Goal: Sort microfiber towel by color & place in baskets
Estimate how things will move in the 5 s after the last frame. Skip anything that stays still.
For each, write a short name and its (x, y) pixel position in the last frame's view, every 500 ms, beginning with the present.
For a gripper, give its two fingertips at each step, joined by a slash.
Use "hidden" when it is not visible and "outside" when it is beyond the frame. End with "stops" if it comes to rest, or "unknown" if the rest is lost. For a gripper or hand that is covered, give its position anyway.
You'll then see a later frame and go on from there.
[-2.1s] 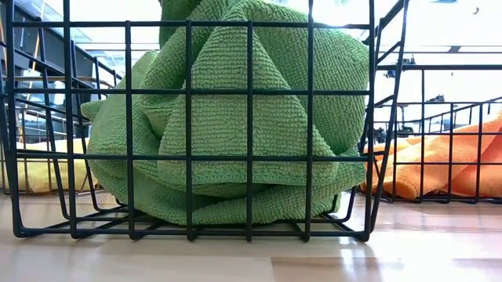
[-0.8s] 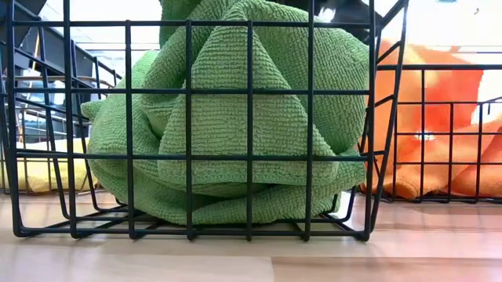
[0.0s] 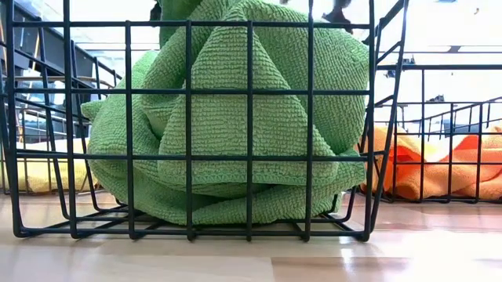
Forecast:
yellow microfiber towel: hidden hidden hidden hidden hidden hidden hidden hidden hidden (84, 62) (70, 109)
robot's left gripper: (202, 20)/(208, 4) outside outside outside outside outside outside outside (201, 3)/(201, 2) (108, 17)/(108, 17) (104, 88)/(104, 88)
robot's right gripper: outside/(299, 26) (243, 124)/(263, 141) (240, 157)/(261, 170) (242, 155)/(248, 158) (217, 55)/(217, 56) outside outside outside outside outside outside

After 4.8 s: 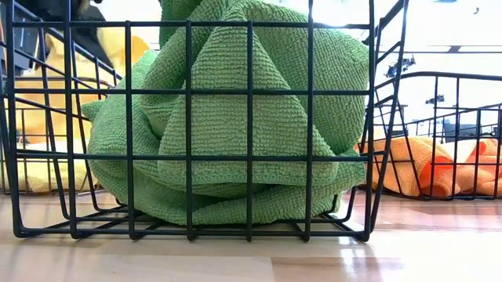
yellow microfiber towel: (77, 90) (60, 136) (42, 147) (49, 144) (49, 144) (49, 144) (49, 144) (49, 144) (51, 144) (58, 147) (63, 150)
black wire basket with yellow towels: (55, 138) (55, 138) (42, 136) (42, 134) (42, 134) (42, 134) (42, 134) (42, 134) (45, 135) (53, 139) (56, 141)
robot's left gripper: (107, 58)/(107, 58) (101, 129)/(101, 129) (77, 165)/(81, 164) (100, 117)/(109, 114) (148, 70)/(150, 64) (162, 98)/(162, 98) (176, 108)/(176, 108) (165, 88)/(165, 88) (172, 118)/(172, 118) (181, 122)/(181, 122) (180, 101)/(180, 101)

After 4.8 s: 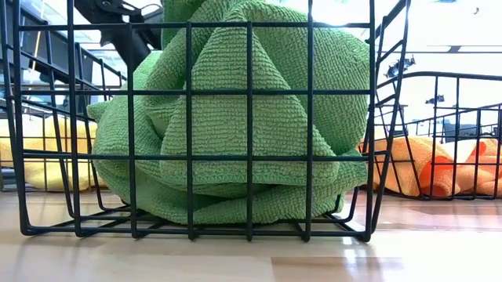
robot's left gripper: (180, 116)/(180, 116) (184, 59)/(184, 59) outside outside (127, 18)/(127, 18) (124, 22)/(124, 22) stops
robot's right gripper: outside outside/(308, 6) (373, 34)/(373, 36) (380, 26)/(380, 26) (371, 9)/(371, 9) (406, 1)/(406, 1) outside (418, 21)/(418, 21) (407, 60)/(407, 60) stops

